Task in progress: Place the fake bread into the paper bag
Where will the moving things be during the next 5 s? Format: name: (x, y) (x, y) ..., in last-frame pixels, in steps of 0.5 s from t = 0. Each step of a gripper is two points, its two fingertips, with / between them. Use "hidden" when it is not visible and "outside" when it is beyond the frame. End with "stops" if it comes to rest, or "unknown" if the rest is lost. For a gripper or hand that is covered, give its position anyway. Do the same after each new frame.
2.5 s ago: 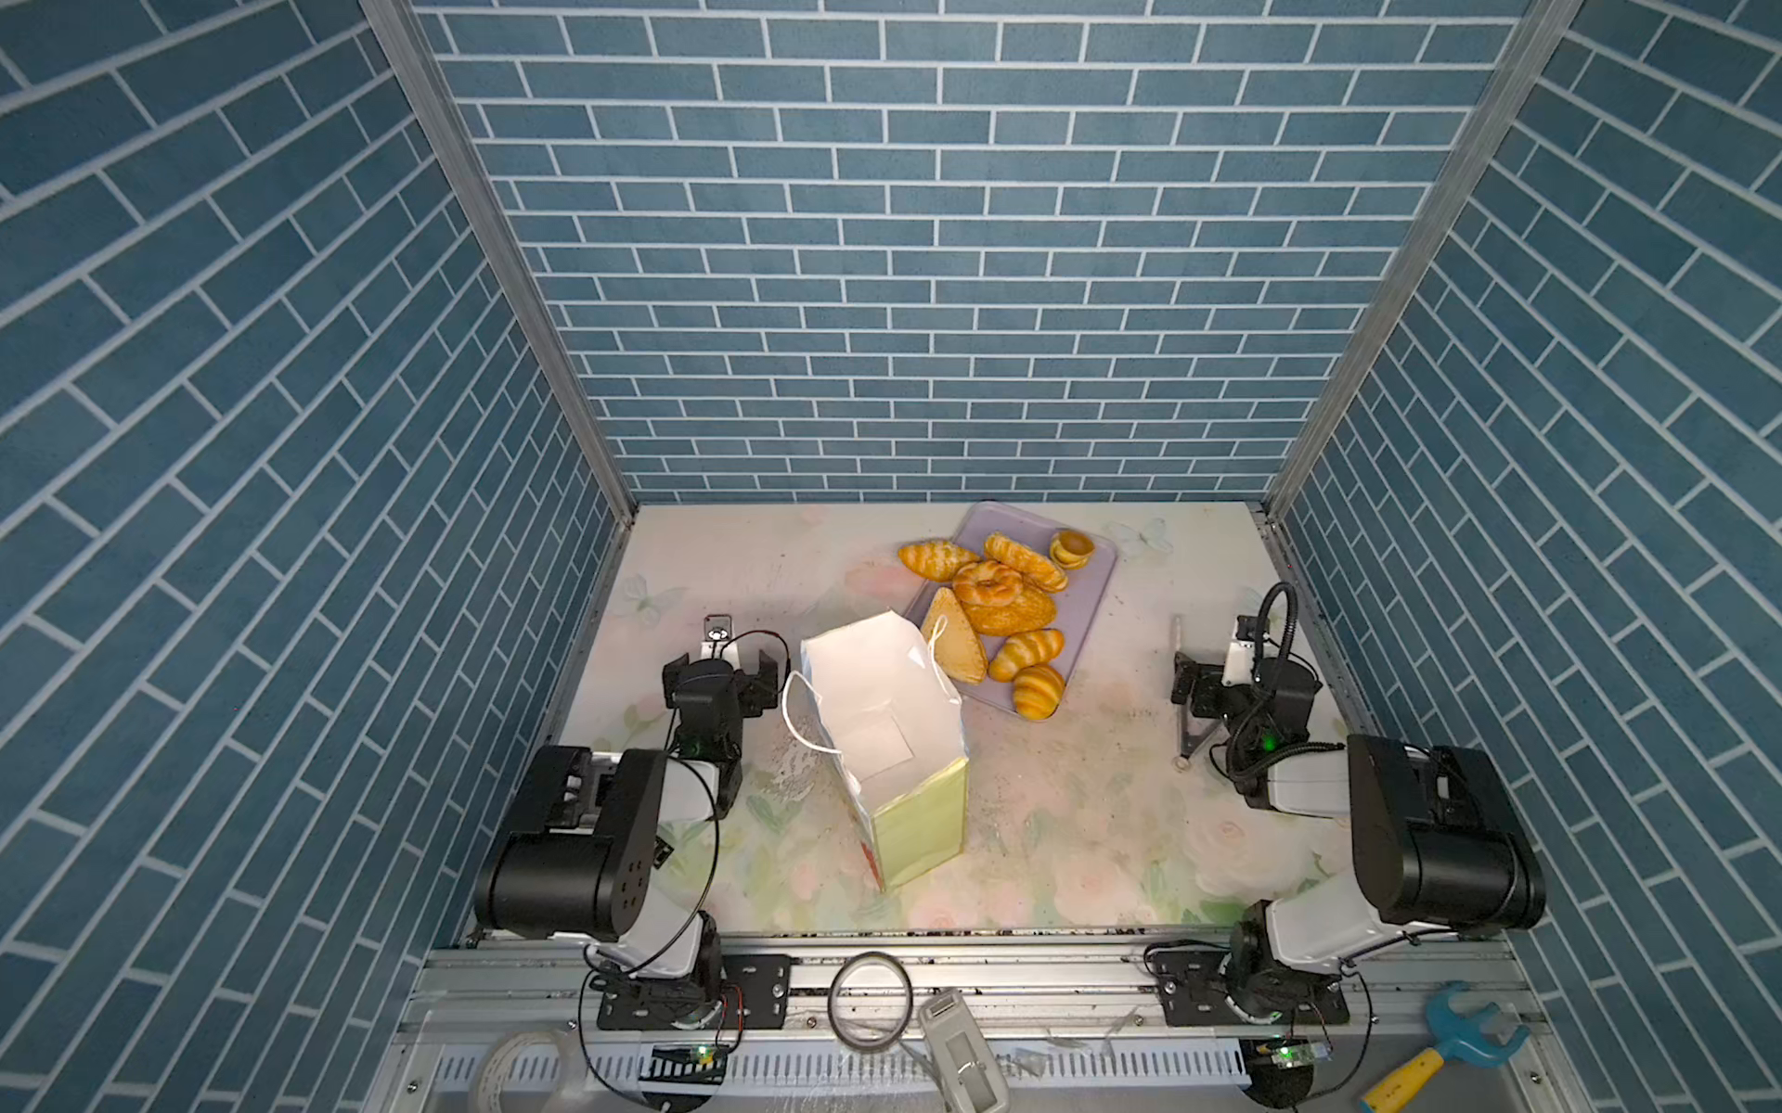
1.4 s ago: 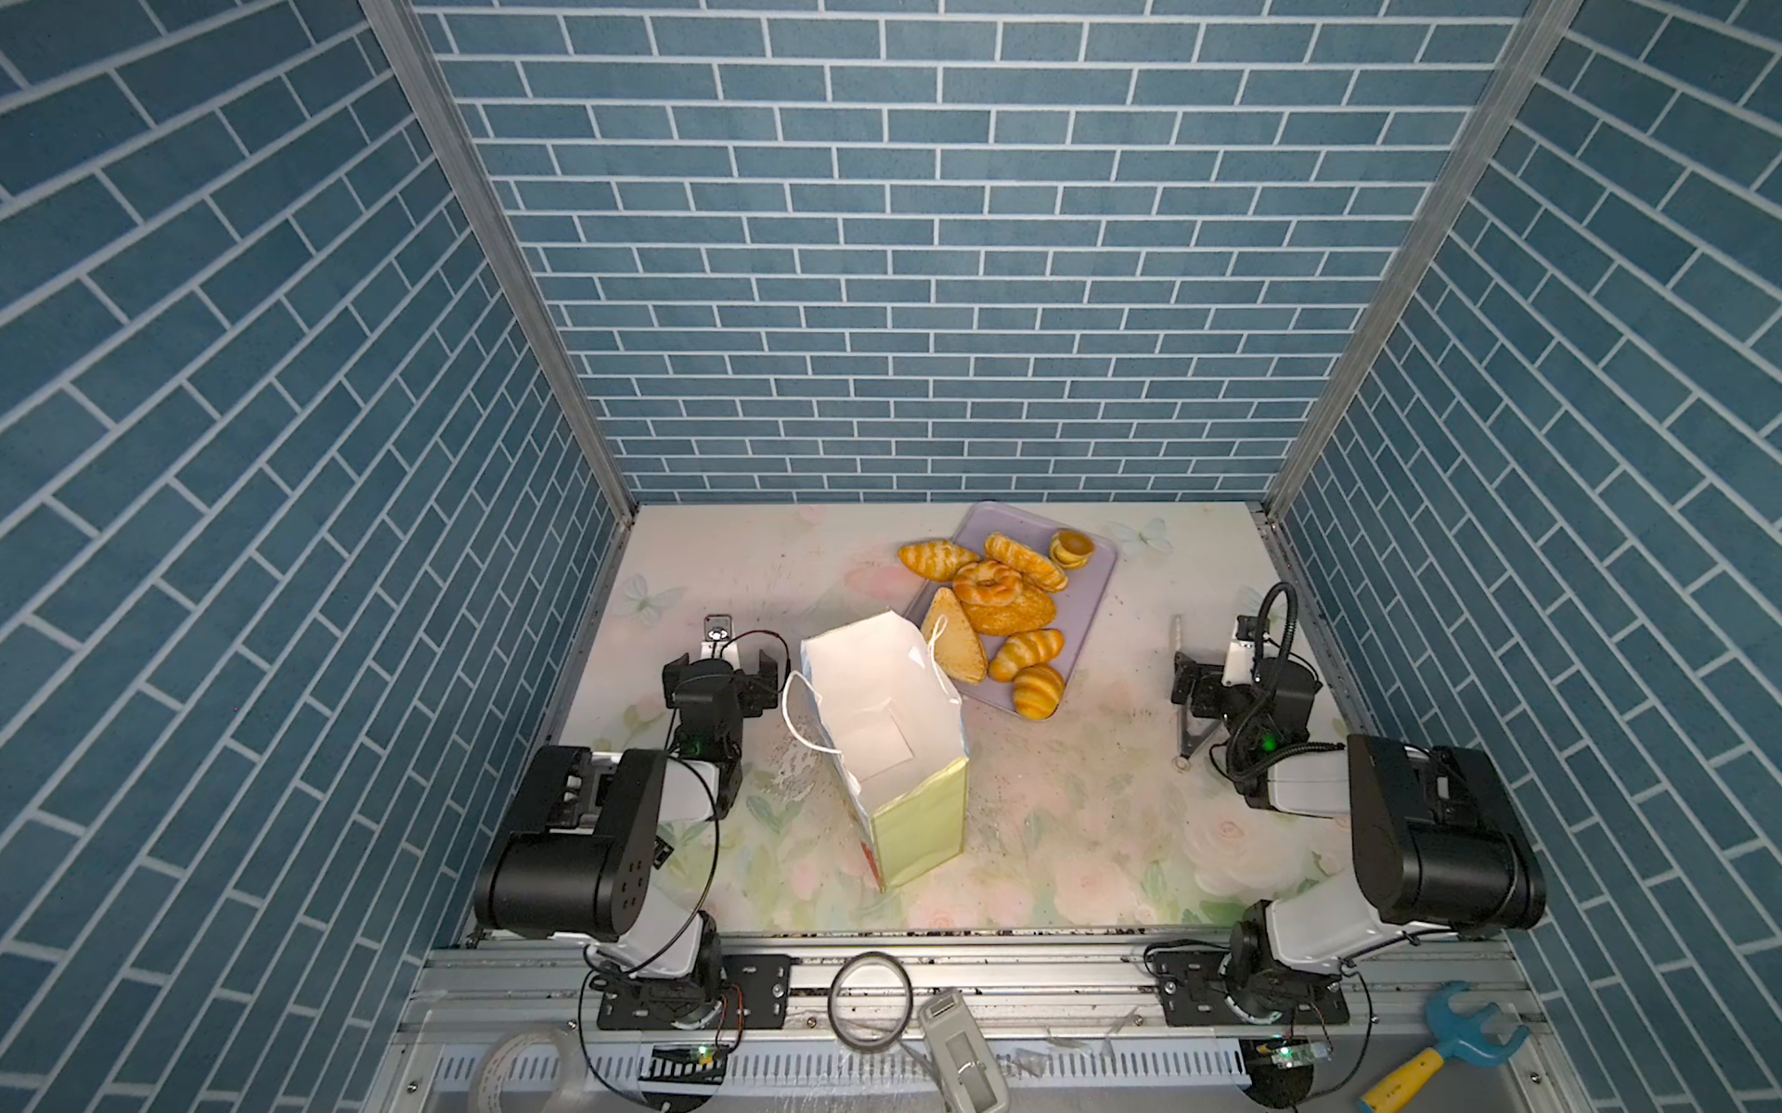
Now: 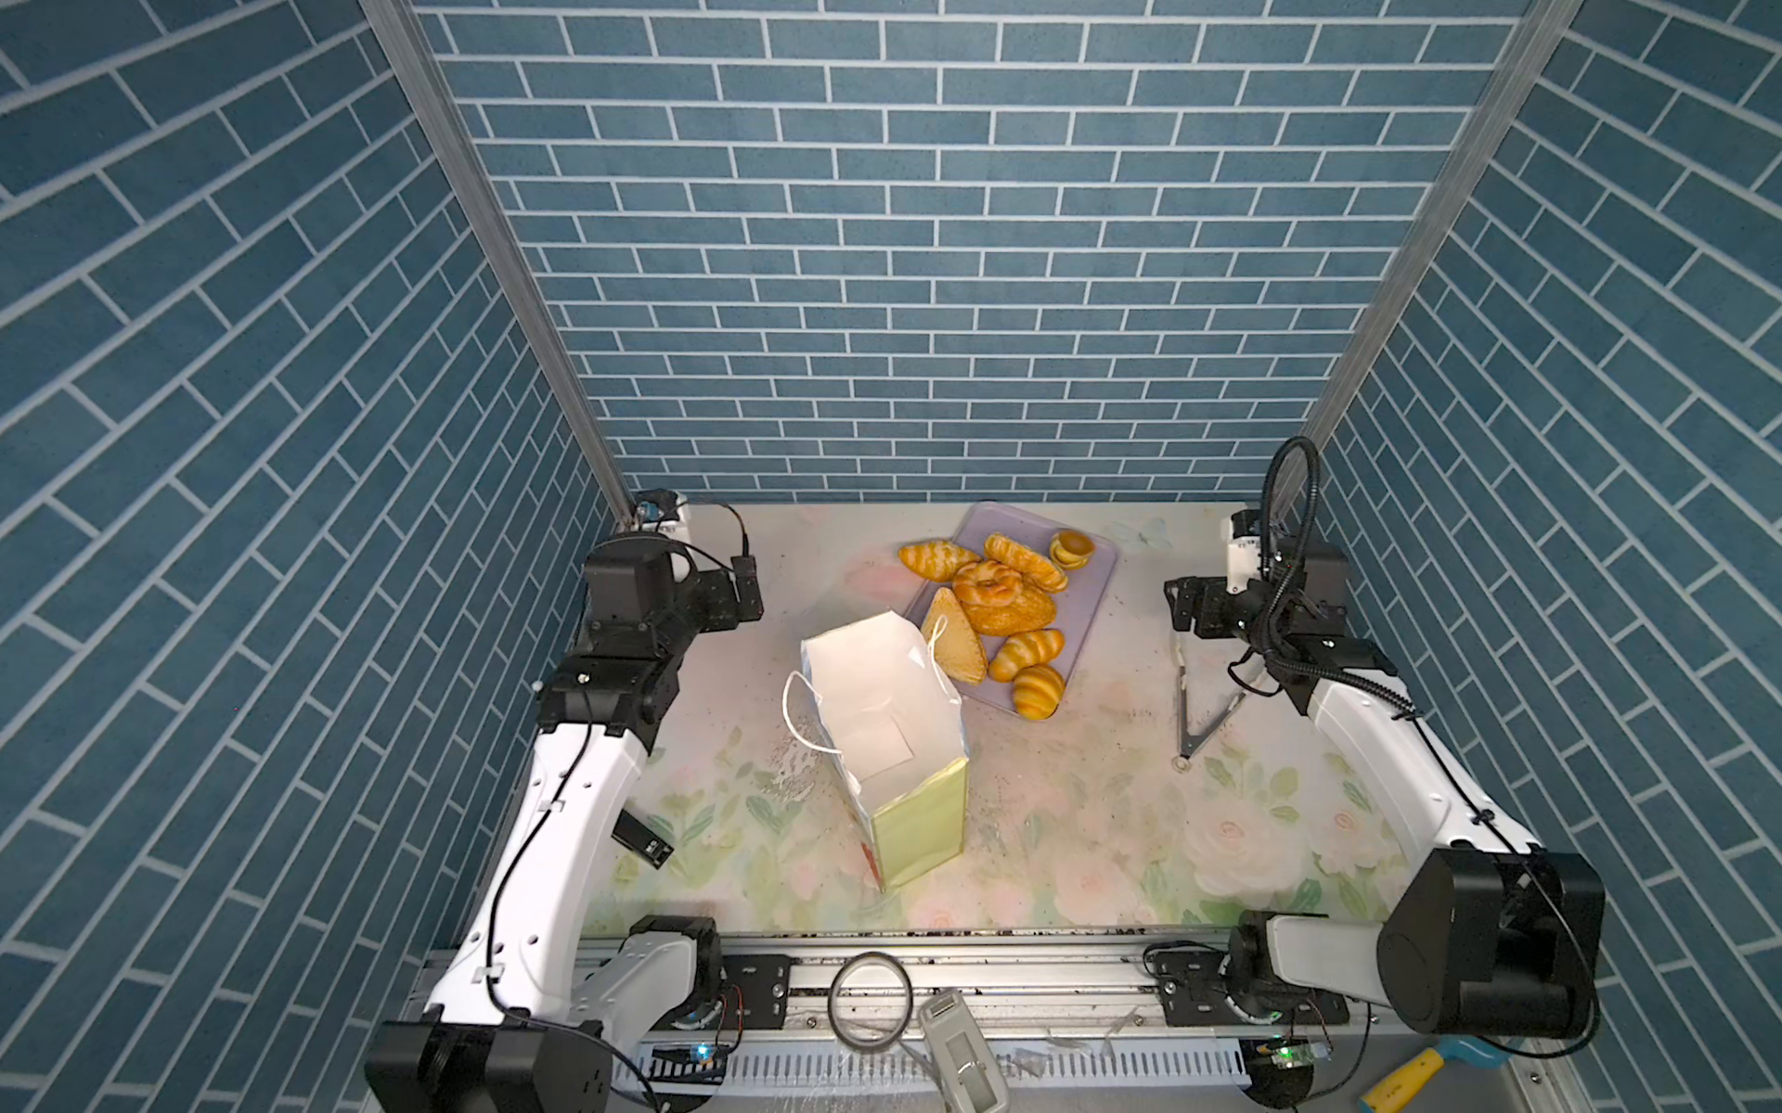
white and green paper bag: (888, 748) (888, 748) (888, 748) (889, 748) (893, 747) (896, 746) (879, 722) (856, 692) (827, 659) stops
robot's left gripper: (672, 569)/(751, 561) (698, 583)/(765, 563) (728, 606)/(790, 585) (770, 648)/(818, 640) (795, 663)/(826, 660) (818, 664)/(818, 664) (803, 609)/(803, 609) (761, 585)/(761, 585) (733, 566)/(733, 566) (715, 578)/(729, 574) (684, 590)/(741, 573)
robot's right gripper: (1166, 586)/(1226, 585) (1129, 593)/(1185, 586) (1107, 615)/(1160, 603) (1096, 621)/(1148, 607) (1094, 626)/(1145, 612) (1087, 631)/(1137, 616) (1087, 632)/(1137, 617) (1086, 630)/(1136, 615) (1096, 626)/(1151, 616) (1098, 618)/(1154, 612) (1120, 609)/(1181, 609)

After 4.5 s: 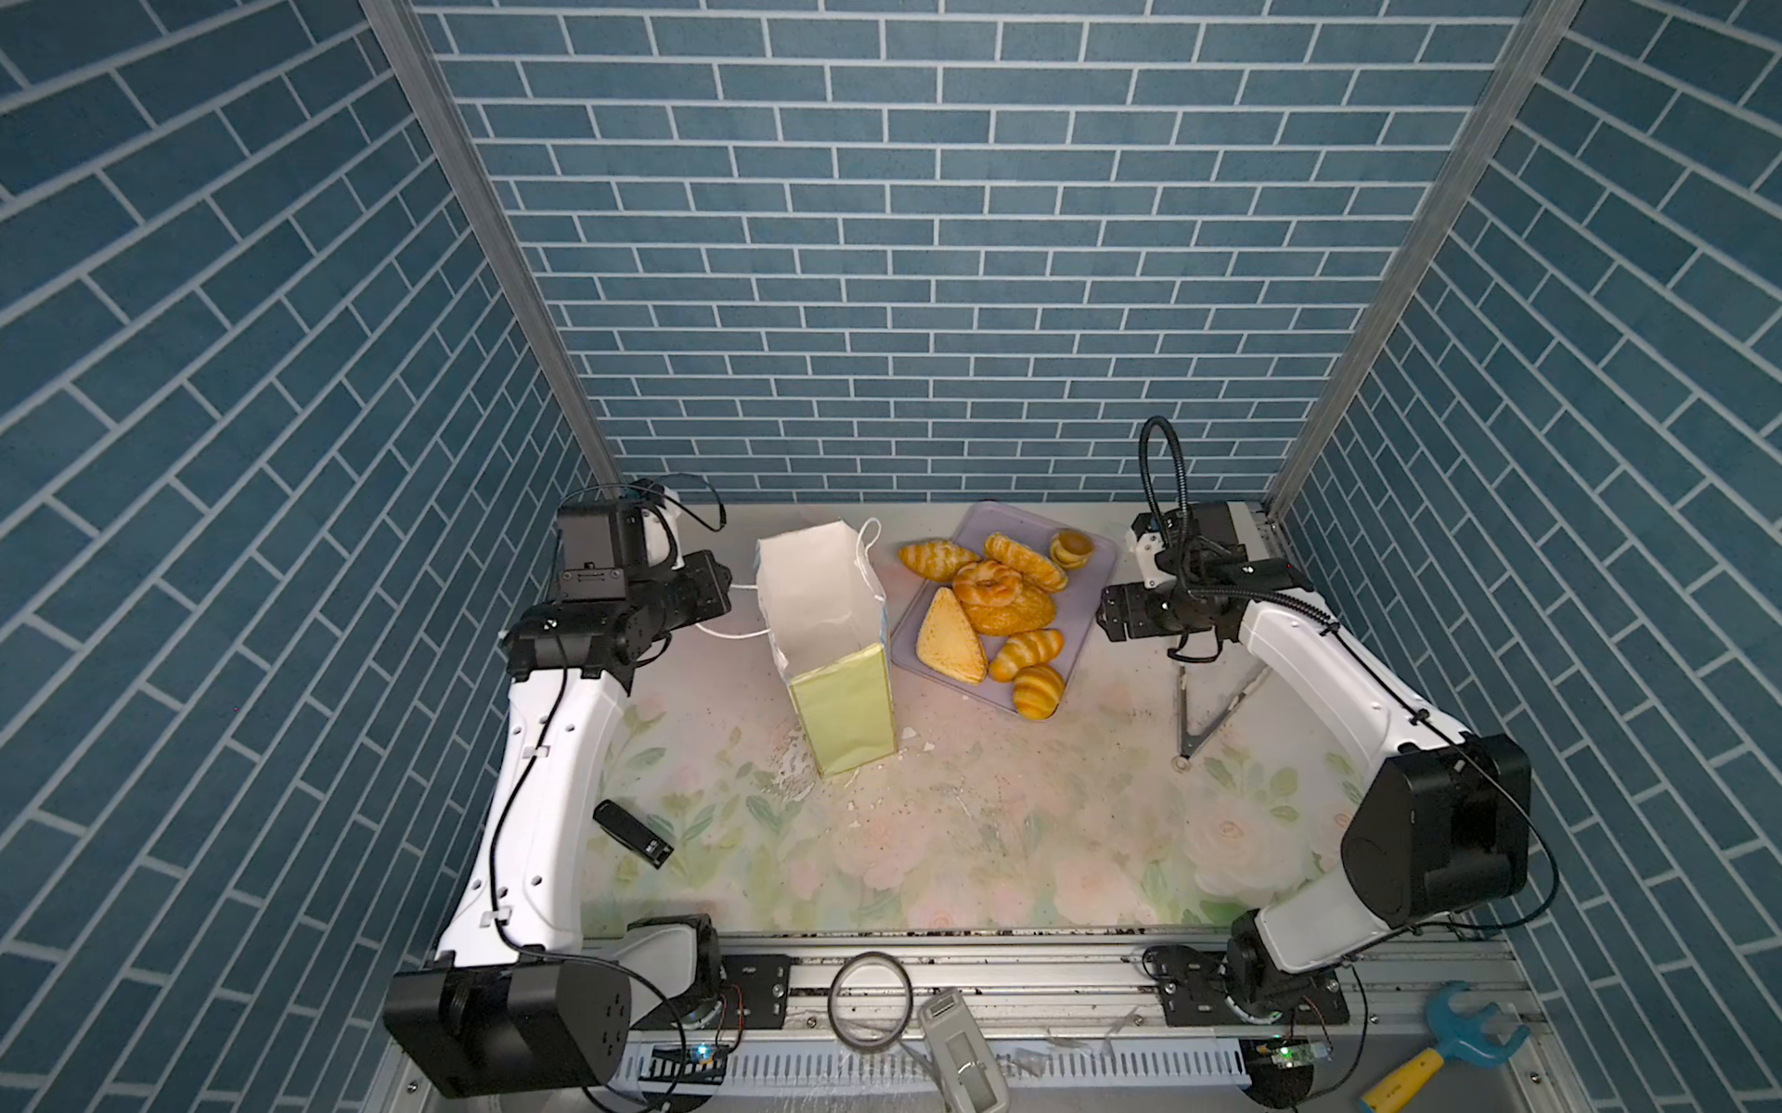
metal tongs with white tips: (1206, 696) (1206, 696) (1206, 696) (1206, 696) (1205, 696) (1204, 696) (1200, 691) (1192, 680) (1172, 671) (1154, 665) (1152, 665)
robot's left gripper: (715, 578)/(729, 574) (684, 590)/(741, 573) (676, 558)/(738, 542) (677, 560)/(741, 549) (681, 561)/(745, 553) (681, 561)/(745, 553) (682, 557)/(746, 550) (681, 548)/(745, 541) stops
robot's right gripper: (1098, 618)/(1154, 612) (1120, 609)/(1180, 609) (1165, 669)/(1233, 685) (1177, 706)/(1243, 734) (1174, 716)/(1235, 745) (1174, 727)/(1231, 754) (1173, 717)/(1222, 741) (1175, 705)/(1208, 719) (1144, 686)/(1173, 692) stops

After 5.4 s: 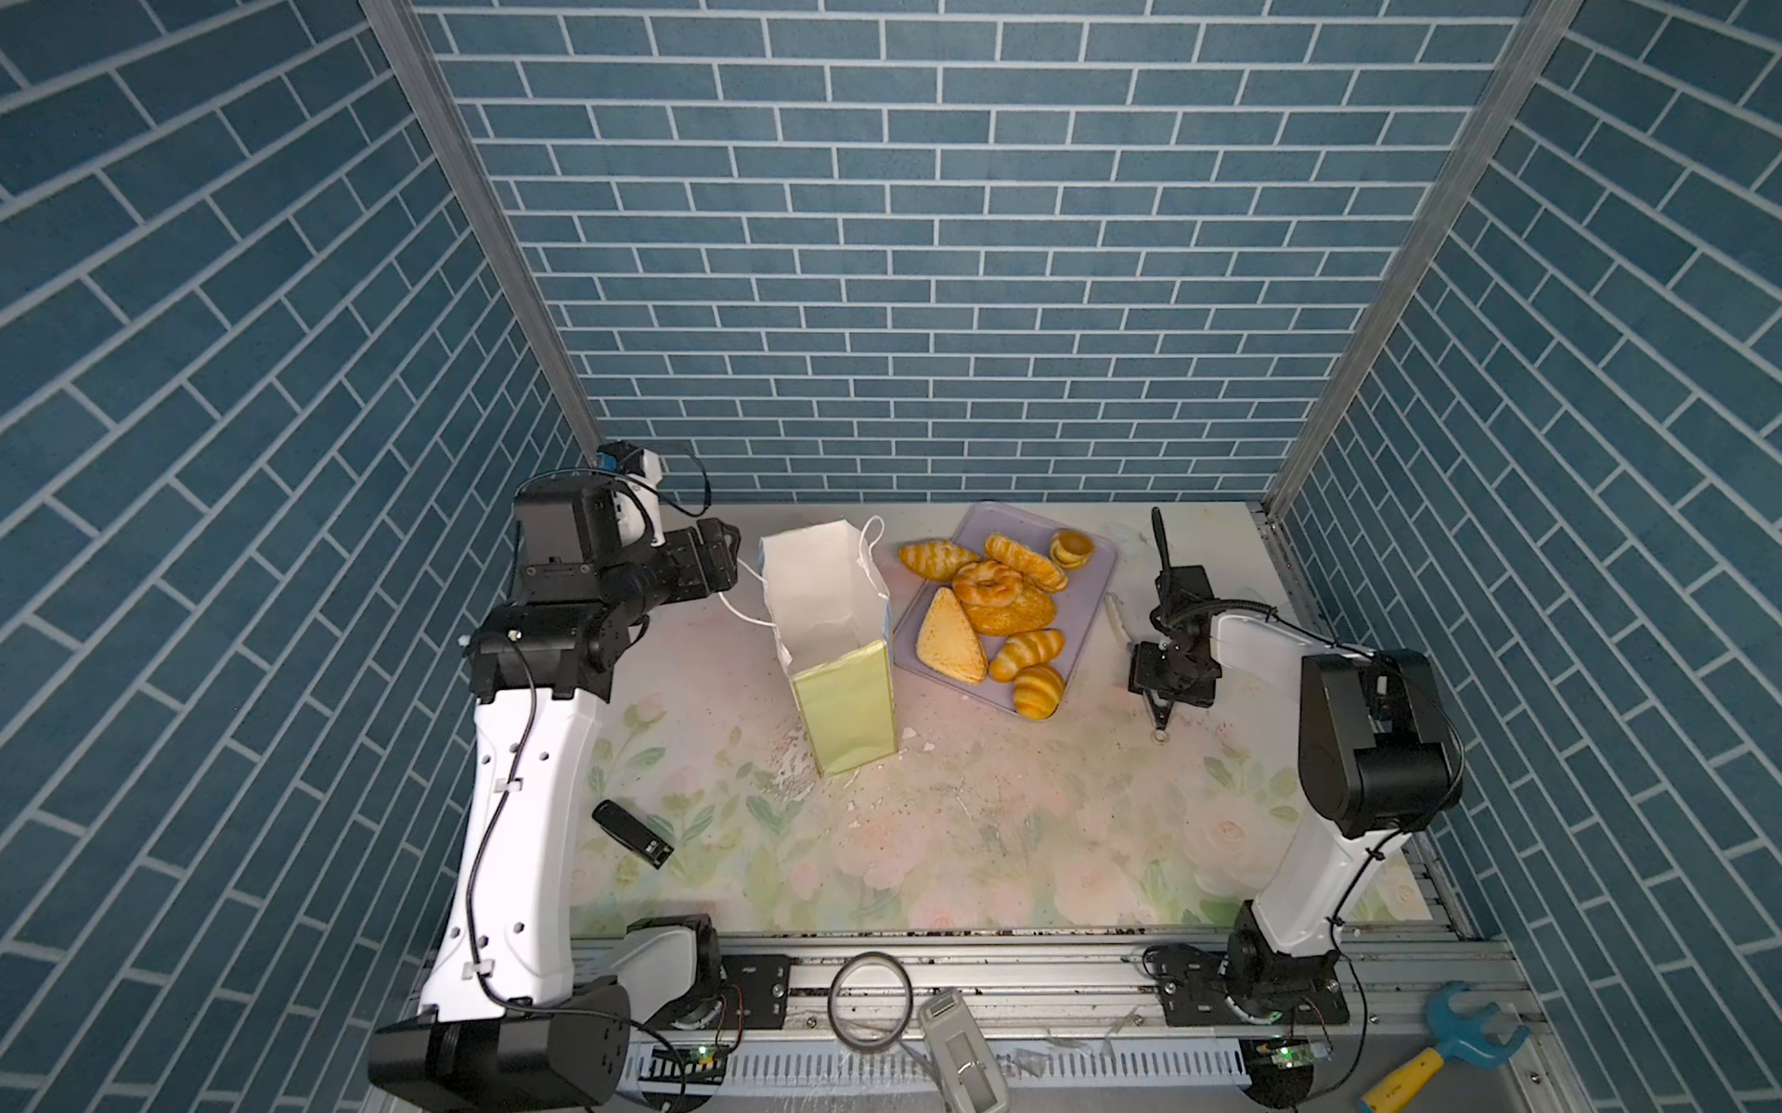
metal tongs with white tips: (1150, 665) (1150, 665) (1153, 662) (1156, 659) (1167, 638) (1161, 583) (1107, 543) (1047, 543) (987, 543) (966, 558) (963, 560)
robot's right gripper: (1134, 688)/(1177, 698) (1134, 688)/(1174, 698) (1129, 690)/(1172, 701) (1137, 697)/(1165, 705) (1154, 651)/(1181, 657) (1166, 613)/(1198, 613) (1101, 545)/(1130, 534) (1036, 534)/(1060, 517) (989, 549)/(1008, 529) (982, 574)/(1001, 551) (978, 575)/(996, 554)

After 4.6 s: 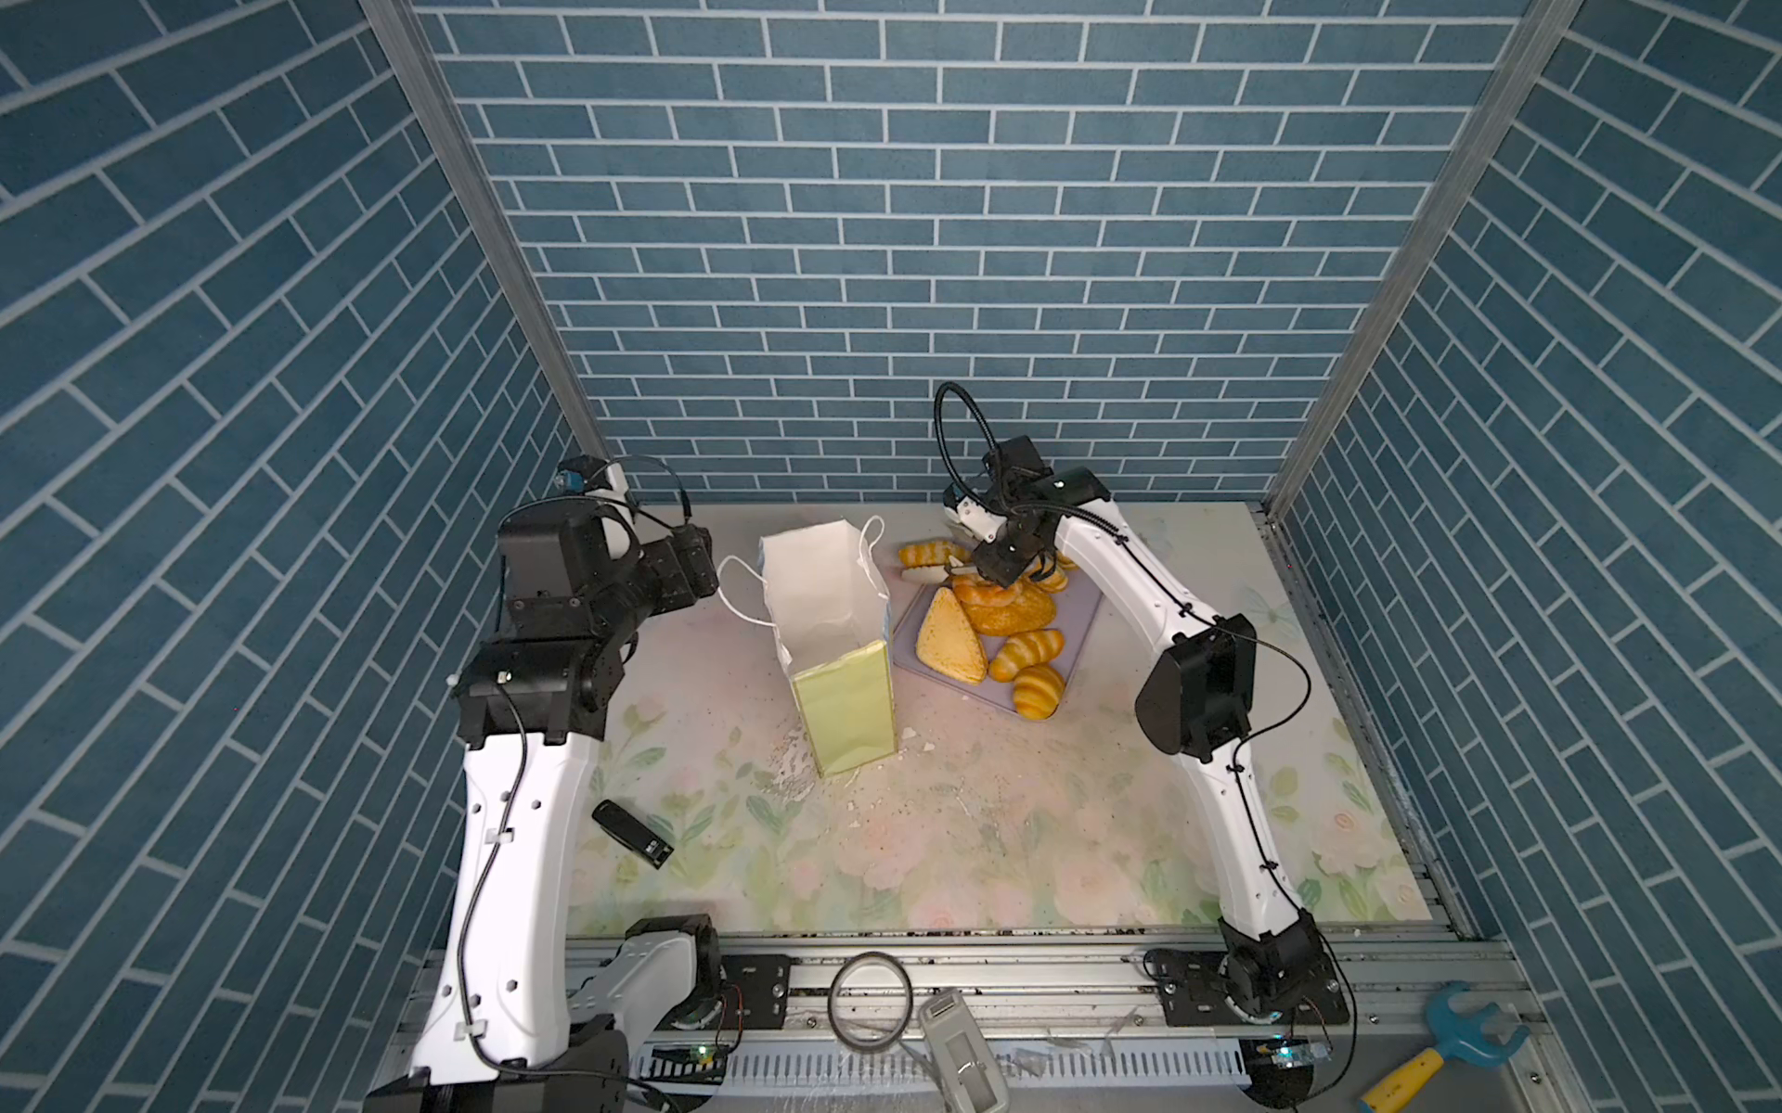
metal tongs with white tips: (963, 562) (963, 559) (968, 536) (973, 513) (963, 462) (933, 434) (863, 488) (834, 521) (832, 542) (830, 562) (838, 581)
striped oblong bread roll: (933, 556) (936, 554) (938, 526) (940, 498) (931, 444) (898, 409) (821, 463) (790, 497) (788, 518) (786, 540) (798, 561)
robot's left gripper: (636, 553)/(705, 535) (640, 553)/(708, 536) (645, 548)/(712, 532) (650, 548)/(718, 532) (664, 549)/(727, 535) (703, 565)/(740, 557) (731, 560)/(739, 558) (738, 571)/(738, 571) stops
robot's right gripper: (981, 575)/(1000, 552) (978, 573)/(994, 555) (981, 574)/(996, 559) (988, 538)/(1005, 525) (984, 495)/(1002, 484) (976, 471)/(996, 458) (910, 533)/(928, 514) (901, 563)/(923, 549) (890, 594)/(911, 578) (877, 596)/(897, 580) (887, 623)/(911, 606)

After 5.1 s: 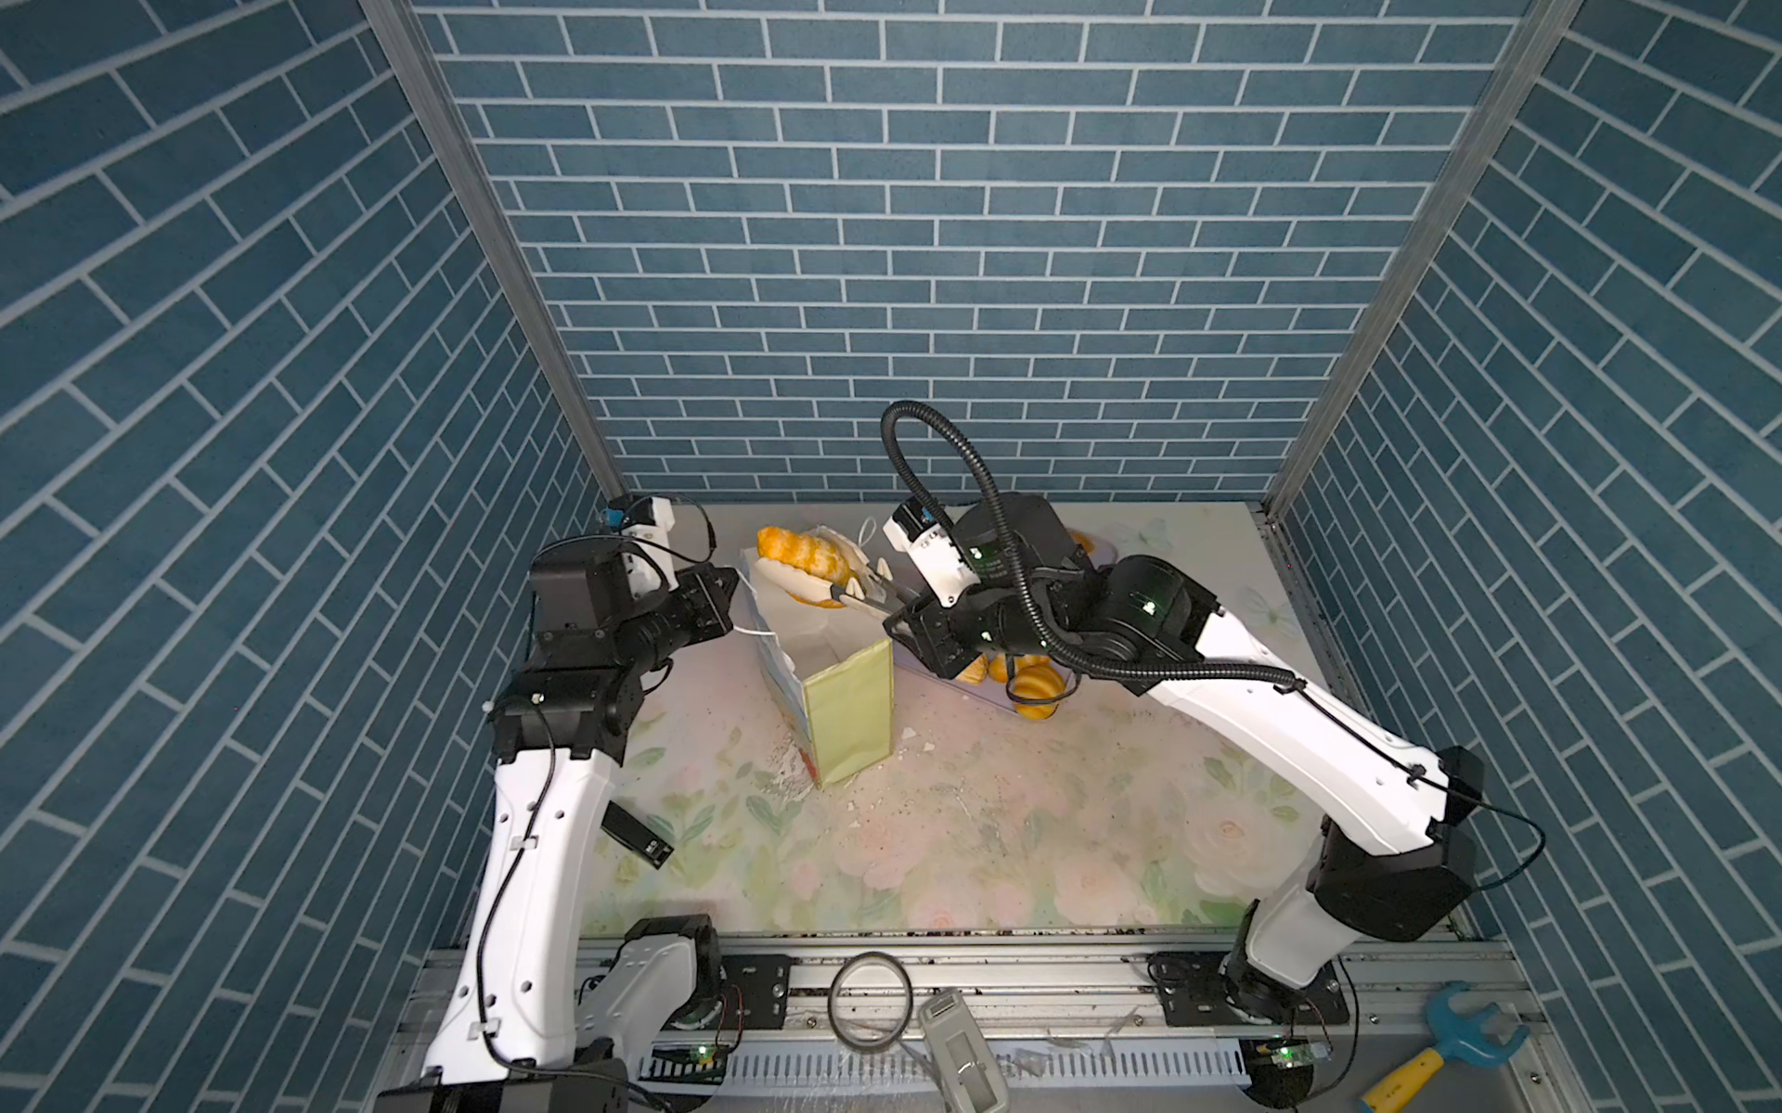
metal tongs with white tips: (841, 584) (851, 559) (916, 475) (1051, 489) (1055, 555) (1045, 559) (1052, 554) (1057, 528) (996, 466) (931, 456) (885, 470)
striped oblong bread roll: (802, 565) (803, 677) stops
twisted ring bread: hidden hidden (1028, 565) (1028, 565) (1027, 563) (1026, 556) (1034, 550) (1029, 512) (947, 435) (859, 418) (794, 434)
robot's left gripper: (734, 574)/(734, 574) (731, 584)/(731, 584) (720, 591)/(732, 588) (691, 592)/(731, 581) (685, 587)/(728, 573) (679, 590)/(724, 577) (682, 590)/(726, 577) (692, 589)/(735, 576) (709, 587)/(731, 579) (717, 593)/(732, 588) (724, 593)/(728, 591)
robot's right gripper: (886, 627)/(914, 607) (884, 609)/(917, 579) (956, 510)/(993, 482) (1088, 533)/(1124, 515) (1081, 590)/(1107, 574) (1071, 583)/(1089, 570) (1078, 579)/(1093, 569) (1080, 560)/(1096, 550) (1032, 498)/(1048, 487) (981, 501)/(995, 487) (939, 517)/(950, 501)

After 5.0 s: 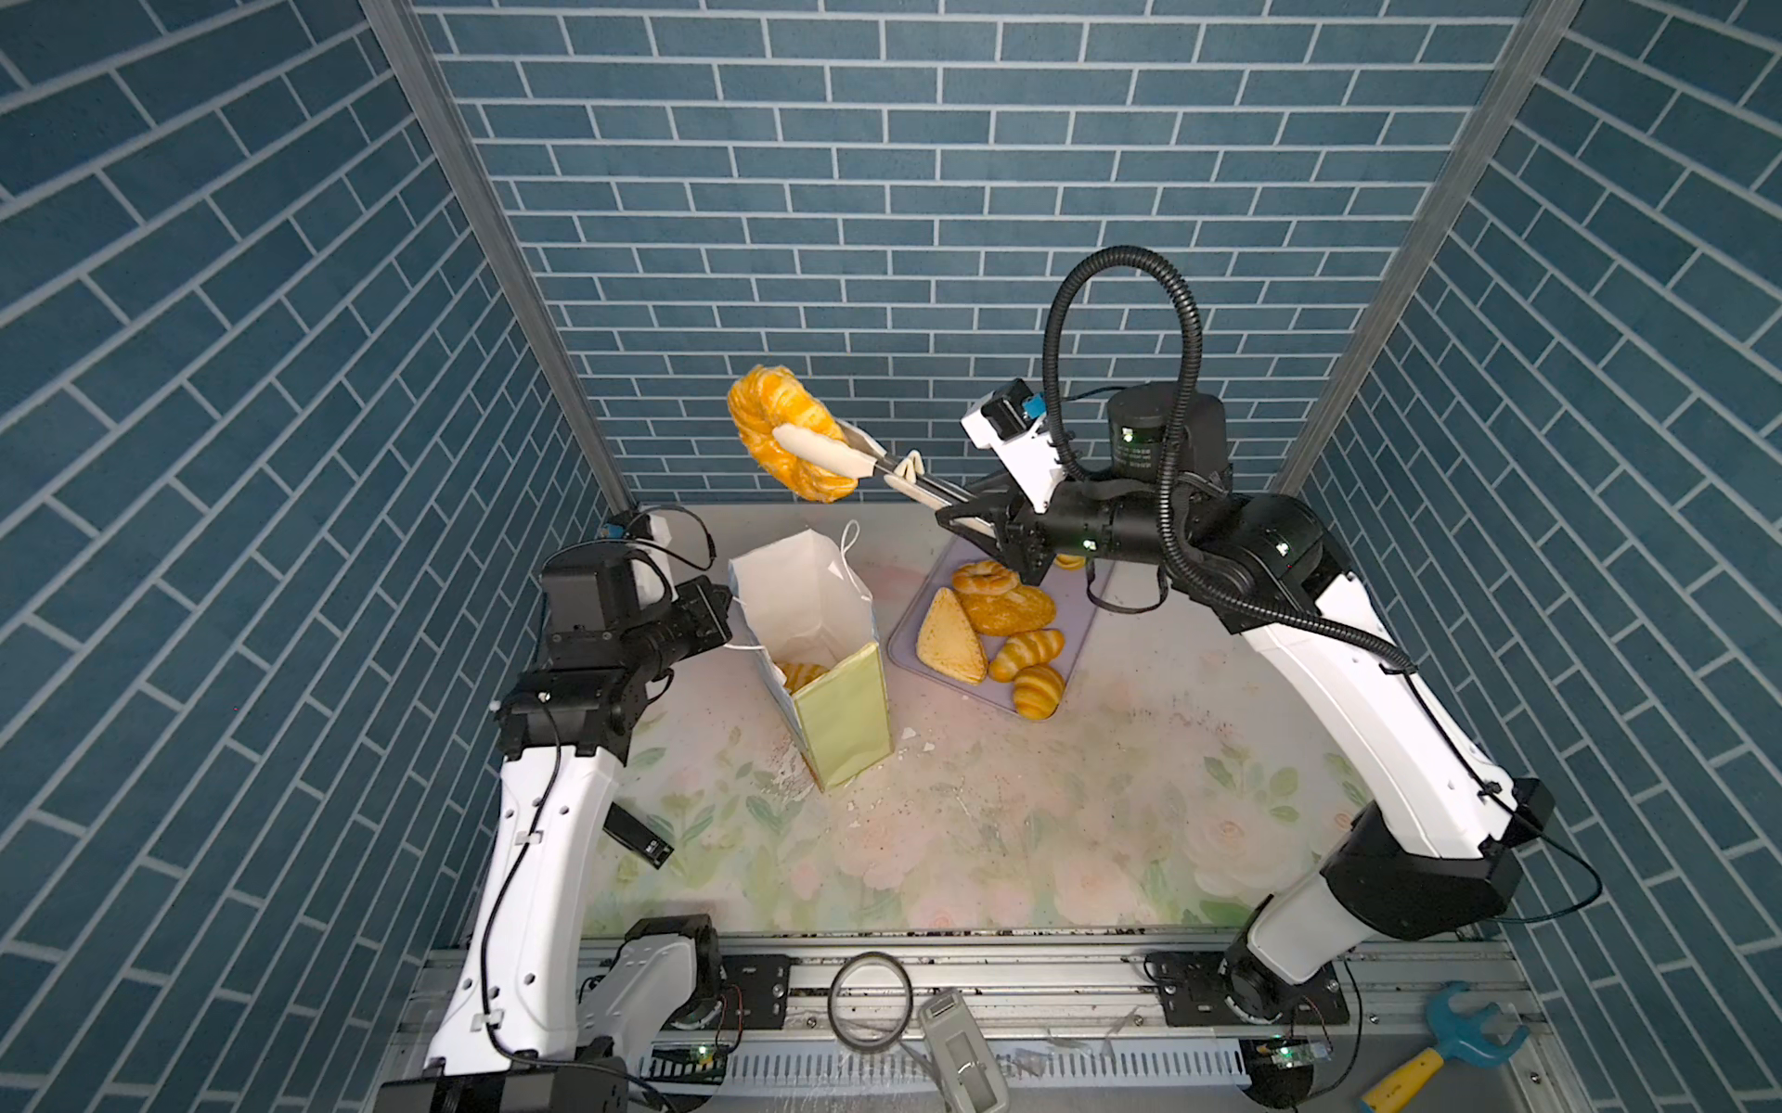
metal tongs with white tips: (885, 470) (860, 570) (866, 590) (886, 555) (952, 485) (1075, 508) (1078, 543) (1079, 547) (1080, 551) (1076, 544) (1058, 518)
twisted ring bread: (794, 434) (777, 548) (799, 612) (807, 690) stops
small round bun: (1069, 548) hidden hidden hidden hidden (1069, 548) (1069, 548) (1069, 547) (1068, 547) (1055, 546) (1030, 518)
robot's right gripper: (939, 517)/(950, 500) (911, 599)/(921, 585) (914, 627)/(932, 604) (927, 598)/(947, 573) (995, 510)/(1021, 489) (1095, 552)/(1125, 543) (1087, 561)/(1118, 555) (1076, 567)/(1106, 562) (1084, 582)/(1104, 579) (1093, 573)/(1112, 571) (1065, 543)/(1082, 539)

